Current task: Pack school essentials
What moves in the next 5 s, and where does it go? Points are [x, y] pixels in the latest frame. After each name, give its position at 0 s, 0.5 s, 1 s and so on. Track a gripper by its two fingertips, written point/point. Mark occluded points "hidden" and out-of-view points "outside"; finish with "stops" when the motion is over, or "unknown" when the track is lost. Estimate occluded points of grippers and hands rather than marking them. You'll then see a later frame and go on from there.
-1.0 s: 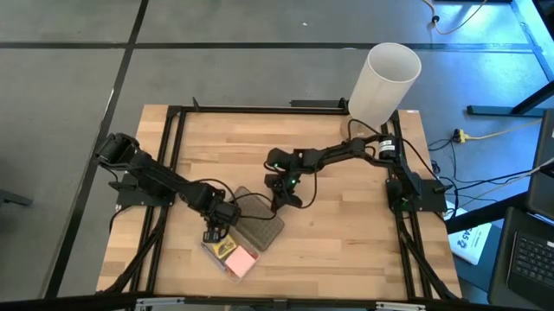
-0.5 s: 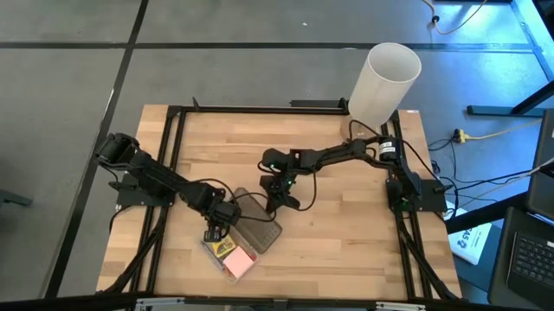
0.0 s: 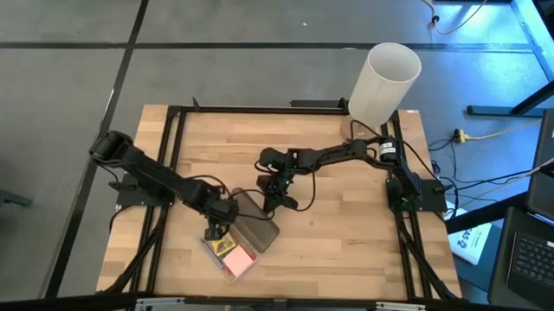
gray plastic pencil box with hinged lid: [240, 235] [235, 237] [231, 239] [228, 243] [224, 246] [223, 247] [224, 247] [245, 235] [260, 203] [261, 197] [258, 197]
robot's left gripper: [224, 219]/[224, 219] [224, 215]/[224, 216] [218, 206]/[218, 206] [213, 199]/[213, 199] [214, 201]/[214, 201] [214, 229]/[214, 229] [219, 246]/[219, 246] [236, 233]/[236, 233] [255, 197]/[255, 197] [250, 190]/[250, 190] [224, 181]/[224, 181]
robot's right gripper: [265, 215]/[263, 214] [263, 216]/[262, 214] [250, 217]/[249, 216] [241, 222]/[240, 220] [241, 230]/[240, 228] [261, 221]/[260, 219] [282, 214]/[282, 213] [296, 226]/[296, 225] [301, 229]/[300, 228] stops

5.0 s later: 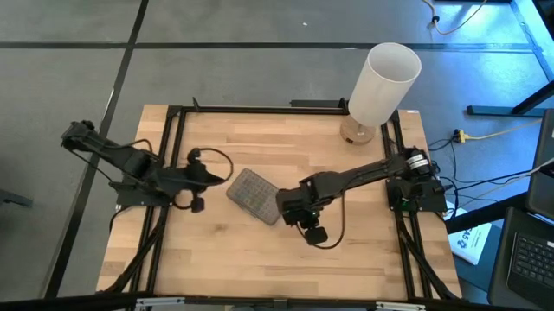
robot's left gripper: [224, 181]/[224, 181] [219, 182]/[219, 182] [212, 174]/[212, 174] [207, 170]/[207, 170] [215, 182]/[215, 182] stops
robot's right gripper: [302, 229]/[302, 227] [307, 218]/[306, 216] [329, 204]/[329, 201] [345, 202]/[344, 200] stops

